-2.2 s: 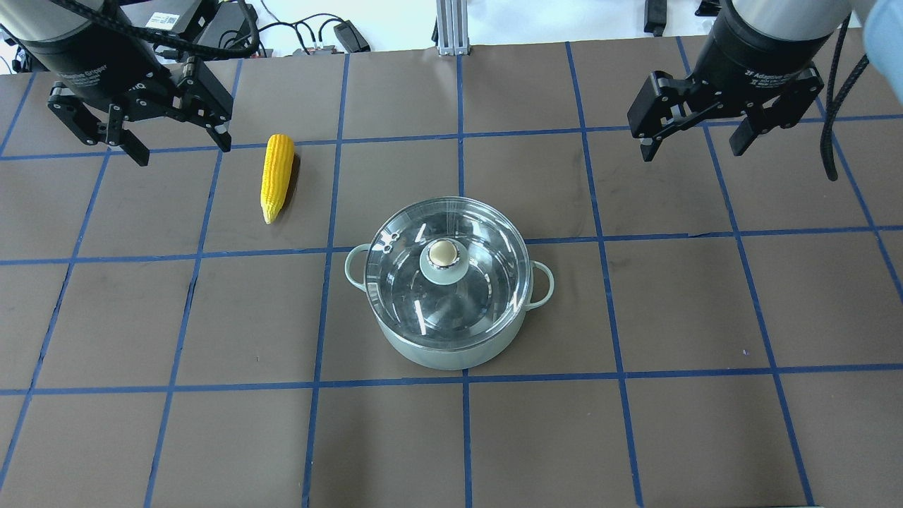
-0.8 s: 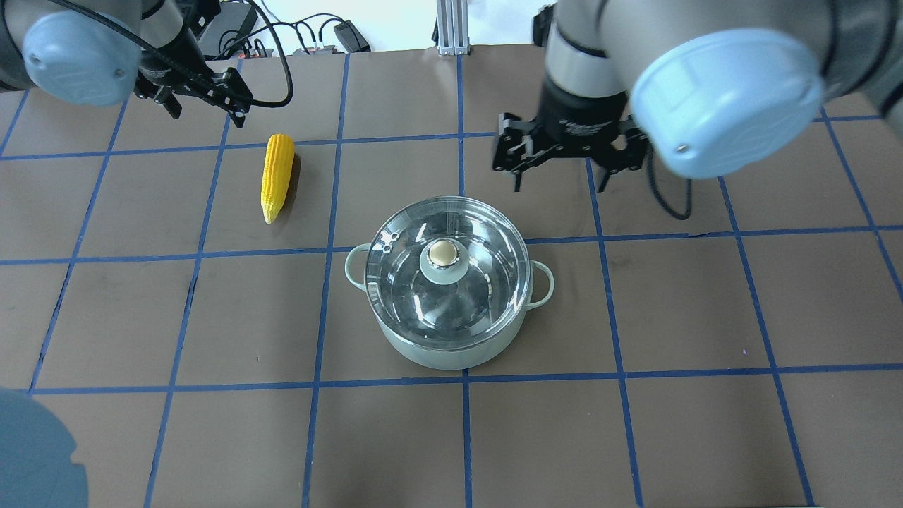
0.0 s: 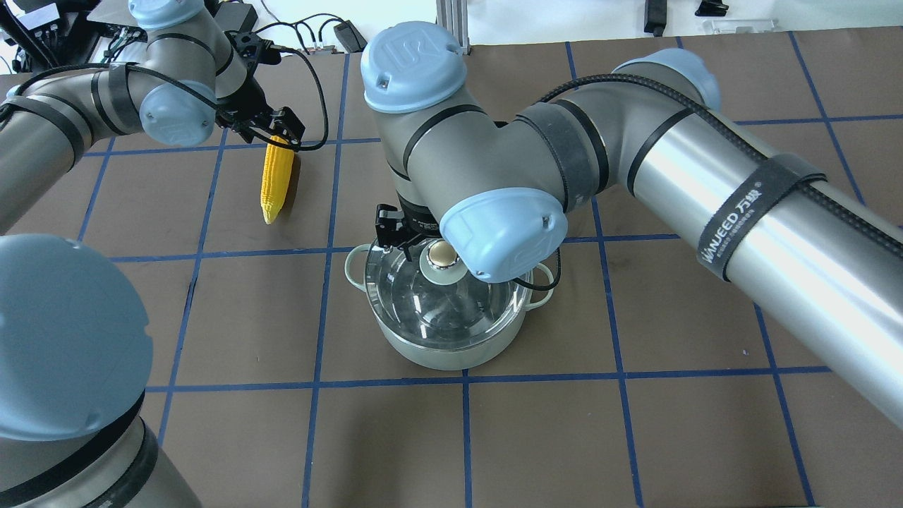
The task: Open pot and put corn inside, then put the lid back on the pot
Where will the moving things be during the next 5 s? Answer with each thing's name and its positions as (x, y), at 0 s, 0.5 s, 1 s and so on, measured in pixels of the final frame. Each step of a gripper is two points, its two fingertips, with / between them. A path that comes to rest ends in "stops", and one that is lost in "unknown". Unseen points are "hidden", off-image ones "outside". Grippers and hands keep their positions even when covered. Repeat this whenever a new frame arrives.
yellow corn cob: (277, 178) (277, 178) (277, 178) (275, 178) (260, 175) (248, 165) (291, 155) (368, 188) (401, 233) (424, 270) (433, 276)
glass pot lid with knob: (447, 272) (447, 272) (447, 272) (447, 272) (448, 268) (471, 251) (592, 204) (653, 204) stops
robot's left gripper: (253, 139)/(296, 147) (245, 154)/(287, 160) (249, 161)/(290, 166) (257, 171)/(293, 173) (254, 170)/(274, 170) (235, 153)/(257, 153) (288, 139)/(309, 138) (358, 167)/(382, 166) (400, 229)/(423, 230) (418, 253)/(440, 254) (432, 265)/(455, 267)
robot's right gripper: (415, 256)/(481, 255) (416, 263)/(477, 264) (417, 261)/(473, 263) (428, 258)/(463, 260) (431, 257)/(463, 258) (445, 229)/(480, 231) (564, 182)/(605, 183) (638, 179)/(681, 179) (641, 183)/(684, 182) stops

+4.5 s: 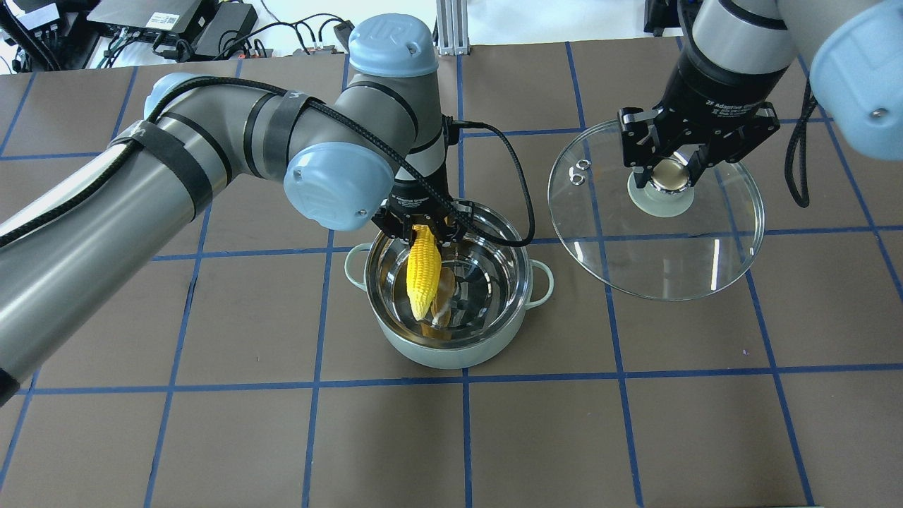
yellow corn cob: (423, 270) (433, 276) stops
glass pot lid with knob: (656, 209) (657, 209) (657, 209) (657, 211) (614, 220) (509, 231) (453, 255) (442, 265) stops
robot's left gripper: (417, 252)/(439, 253) (432, 265)/(454, 267) (419, 258)/(464, 262) (392, 224)/(453, 229) (277, 152)/(345, 153) (203, 137)/(276, 137) (171, 136)/(246, 133) (204, 139)/(275, 129) (207, 139)/(278, 129) (204, 140)/(276, 130) (207, 154)/(278, 145)
robot's right gripper: (641, 186)/(684, 185) (641, 186)/(685, 185) (642, 186)/(685, 185) (642, 187)/(685, 185) (624, 198)/(666, 196) (488, 207)/(526, 206) (427, 229)/(462, 231) (422, 250)/(455, 251) (426, 254)/(459, 254) stops

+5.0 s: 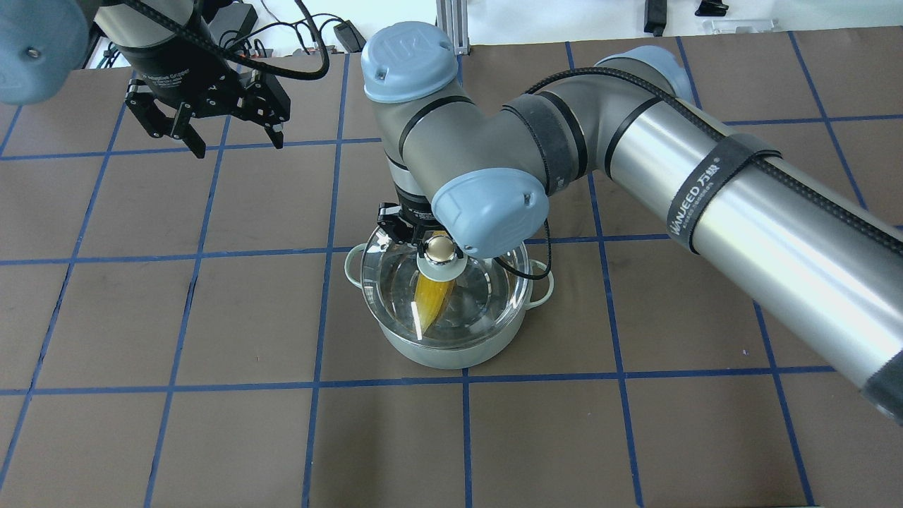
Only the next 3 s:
robot's right gripper: (427, 256)/(460, 256) (429, 259)/(462, 260) (429, 260)/(462, 260) (429, 258)/(463, 258) (418, 253)/(479, 253) (475, 219)/(547, 217) (618, 192)/(704, 189)

